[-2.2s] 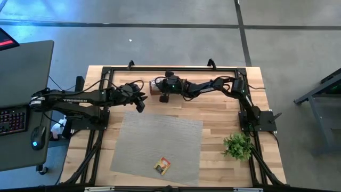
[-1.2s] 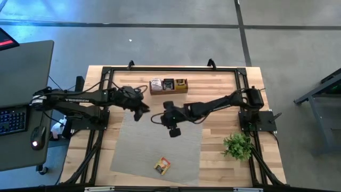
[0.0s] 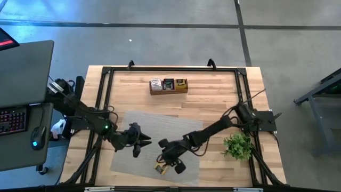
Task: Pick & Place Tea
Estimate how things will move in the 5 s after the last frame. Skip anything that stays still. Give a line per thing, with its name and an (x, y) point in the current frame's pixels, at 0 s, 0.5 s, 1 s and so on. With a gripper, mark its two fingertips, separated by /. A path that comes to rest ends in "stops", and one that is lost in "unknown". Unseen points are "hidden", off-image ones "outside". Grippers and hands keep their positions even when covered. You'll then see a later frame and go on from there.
yellow and red tea packet: (162, 166) (158, 158) (158, 158) (160, 148) (164, 152) (168, 156) (168, 155) (168, 154) stops
grey placemat: (159, 147) (156, 141) (156, 141) (155, 138) (156, 139) (158, 140) stops
robot's left gripper: (151, 139)/(151, 142) (151, 140)/(152, 144) (143, 138)/(145, 141) (144, 142)/(146, 144) (143, 141)/(144, 144) (143, 141)/(145, 144) (143, 142)/(145, 145) (141, 141)/(142, 144) (143, 142)/(144, 145) (149, 146)/(150, 150) (149, 144)/(150, 148)
robot's right gripper: (163, 167)/(160, 162) (162, 151)/(160, 147) (162, 150)/(160, 146) (163, 141)/(162, 136) (168, 149)/(166, 145) (168, 157)/(166, 153) (168, 138)/(167, 134) (172, 150)/(171, 145) (168, 146)/(167, 141) (171, 151)/(169, 146) (172, 151)/(169, 145)

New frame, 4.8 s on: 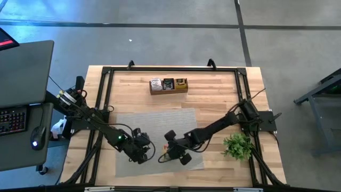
yellow and red tea packet: (167, 152) (169, 151) (170, 149) (169, 123) (176, 96) hidden (178, 97) (178, 100) stops
robot's right gripper: (172, 154)/(168, 149) (174, 148)/(171, 143) (173, 145)/(173, 145) (170, 131)/(170, 131) (185, 91)/(186, 91) (182, 86)/(182, 86) (178, 87)/(178, 87) (178, 88)/(178, 88) (175, 108)/(177, 106) (180, 100)/(185, 96) (181, 101)/(186, 97)

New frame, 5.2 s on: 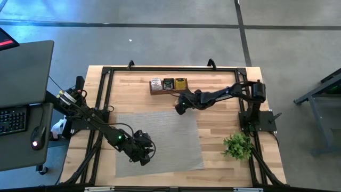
yellow and red tea packet: (178, 102) (176, 101) (177, 107) (179, 88) (178, 81) (179, 82) stops
robot's left gripper: (152, 147)/(153, 151) (152, 147)/(153, 151) (152, 147)/(153, 151) (152, 147)/(153, 151) (152, 147)/(153, 150) (152, 147)/(153, 150) (152, 147)/(153, 151) (152, 147)/(153, 150) (153, 144)/(154, 148) (135, 125)/(134, 130) (126, 120)/(124, 125)
robot's right gripper: (182, 102)/(186, 99) (182, 102)/(185, 99) (182, 103)/(183, 103) (181, 86)/(181, 86) (180, 79)/(180, 79) (180, 81)/(180, 81) (179, 82)/(179, 81) (183, 81)/(184, 77) (176, 93)/(177, 90) (206, 120)/(205, 119) (221, 125)/(221, 124)

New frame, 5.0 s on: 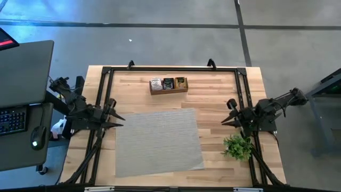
robot's left gripper: (126, 120)/(124, 125) (127, 123)/(126, 128) (133, 117)/(133, 121) (135, 114)/(134, 119) stops
robot's right gripper: (221, 125)/(221, 124) (221, 119)/(221, 117) (218, 120)/(217, 119) (216, 122)/(215, 121) (216, 102)/(216, 102) (225, 87)/(226, 87) (215, 106)/(215, 105) (214, 115)/(214, 113) stops

